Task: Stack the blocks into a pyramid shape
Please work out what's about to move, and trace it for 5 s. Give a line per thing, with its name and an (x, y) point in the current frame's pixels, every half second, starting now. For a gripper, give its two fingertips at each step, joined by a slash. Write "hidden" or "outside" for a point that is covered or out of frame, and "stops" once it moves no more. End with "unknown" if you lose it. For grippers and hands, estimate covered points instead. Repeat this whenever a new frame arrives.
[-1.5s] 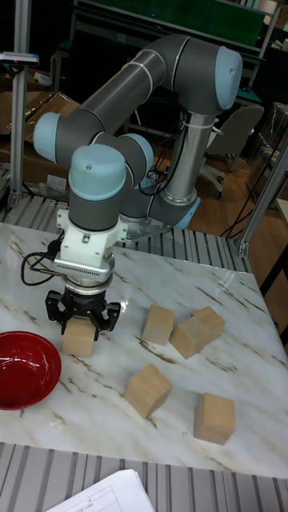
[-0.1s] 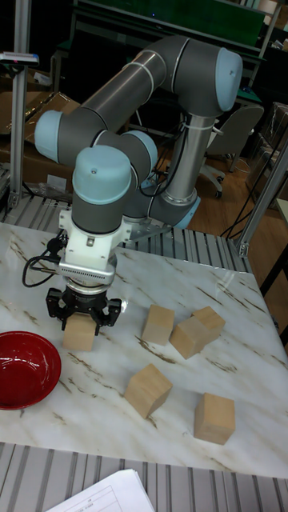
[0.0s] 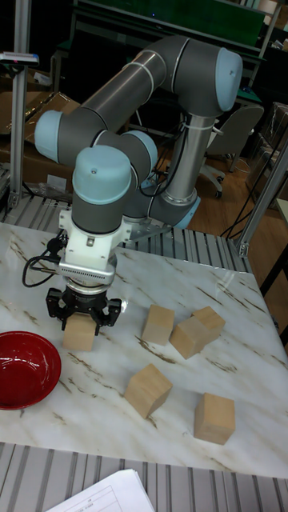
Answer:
pale wooden block: (79, 332) (78, 336) (77, 340) (78, 341) (78, 342) (79, 343) stops
black two-finger gripper: (63, 329)/(96, 335) (62, 333)/(95, 339) (60, 337)/(94, 343) (60, 340)/(95, 343) (61, 342)/(96, 344) (61, 343)/(98, 344) (60, 343)/(101, 343) (60, 342)/(104, 342) (60, 338)/(103, 339) (61, 334)/(102, 335) (69, 332)/(109, 334)

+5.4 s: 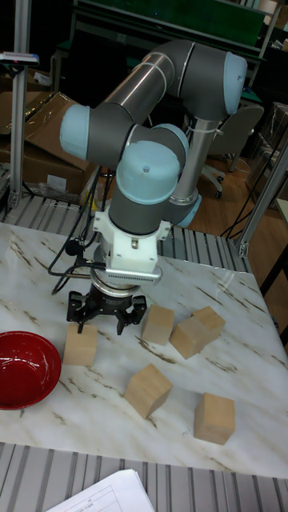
black two-finger gripper: (80, 332)/(119, 334) (81, 341)/(120, 341) (82, 350)/(121, 348) (84, 358)/(122, 354) (86, 365)/(122, 360) (91, 375)/(115, 372) (95, 384)/(108, 383) (100, 394)/(103, 394) (104, 404)/(108, 404) (108, 404)/(111, 405) (111, 405)/(115, 406)

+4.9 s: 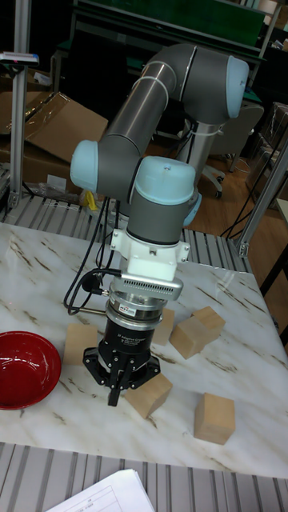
black two-finger gripper: (111, 405)/(114, 406) (114, 404)/(118, 405) (116, 402)/(120, 403) (118, 399)/(122, 399) (130, 394)/(134, 394) (145, 389)/(148, 389) (157, 385)/(160, 385) (145, 386)/(162, 377) (134, 386)/(163, 370) (130, 387)/(165, 367) (131, 387)/(168, 368)

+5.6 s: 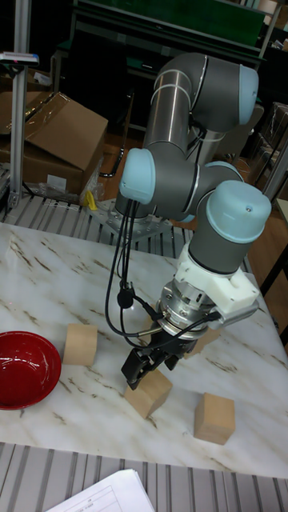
tan wooden block: (148, 391) (148, 391) (148, 391) (147, 391) (146, 392) (145, 392) (140, 391) (134, 387) (131, 382) (129, 378) (130, 375)
black two-finger gripper: (133, 388)/(170, 369) (132, 392)/(168, 372) (131, 395)/(166, 376) (131, 398)/(166, 379) (132, 399)/(165, 381) (134, 401)/(165, 384) (129, 399)/(161, 385) (120, 394)/(156, 384) (116, 388)/(152, 381) (113, 382)/(150, 378) (113, 378)/(149, 376)

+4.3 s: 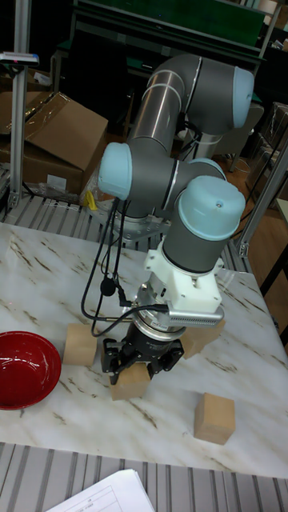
tan wooden block: (129, 379) (130, 376) (130, 373) (125, 368) (120, 364) (117, 357) (115, 353) (116, 353) (116, 352) (115, 351) (112, 349)
black two-finger gripper: (113, 384)/(150, 378) (113, 380)/(150, 377) (112, 376)/(148, 375) (107, 371)/(143, 372) (103, 366)/(139, 367) (100, 359)/(135, 362) (98, 355)/(133, 358) (98, 354)/(134, 358) (99, 354)/(134, 357) (98, 352)/(133, 356) (95, 350)/(130, 354)

